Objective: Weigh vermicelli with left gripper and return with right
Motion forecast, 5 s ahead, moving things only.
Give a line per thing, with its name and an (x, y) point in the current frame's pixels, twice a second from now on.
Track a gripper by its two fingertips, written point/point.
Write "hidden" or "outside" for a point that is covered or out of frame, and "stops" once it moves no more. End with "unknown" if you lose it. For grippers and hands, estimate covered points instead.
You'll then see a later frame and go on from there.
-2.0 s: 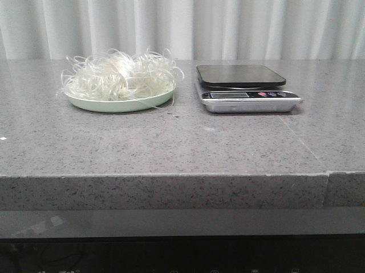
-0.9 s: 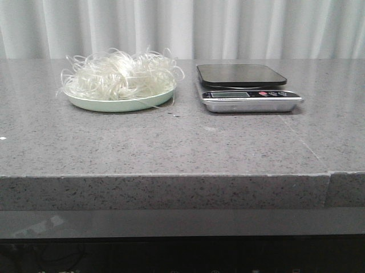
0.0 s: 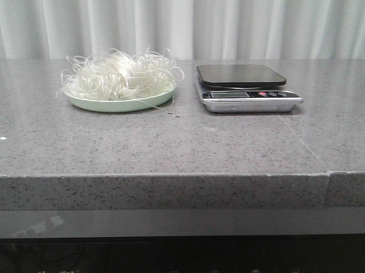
white vermicelli bundle: (120, 77) (120, 77) (120, 77) (120, 77) (120, 77) (120, 78) (121, 79) (122, 74) (157, 43) (208, 10) (228, 36)
left gripper: outside outside outside outside outside (84, 39)/(116, 41) (114, 74)/(137, 76) (114, 62)/(135, 63) outside outside outside

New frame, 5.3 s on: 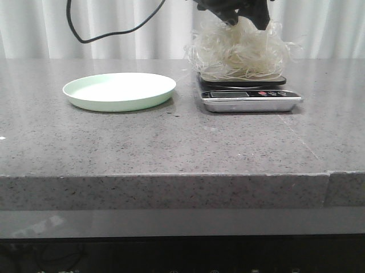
white vermicelli bundle: (240, 52) (238, 54) (237, 55) (237, 55) (237, 55) (237, 55) (237, 55) (237, 55) (238, 56) (237, 40) (235, 20)
right gripper: outside outside outside outside outside outside (257, 0)/(293, 0) (235, 24)/(266, 21) (227, 41)/(245, 38) outside outside

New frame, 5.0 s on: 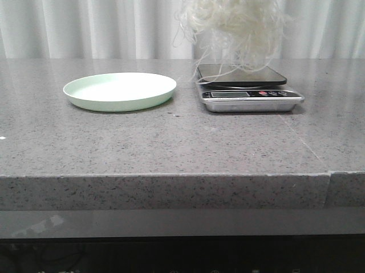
white vermicelli bundle: (235, 20) (148, 9) (117, 54) (117, 62) (117, 70) (117, 77) stops

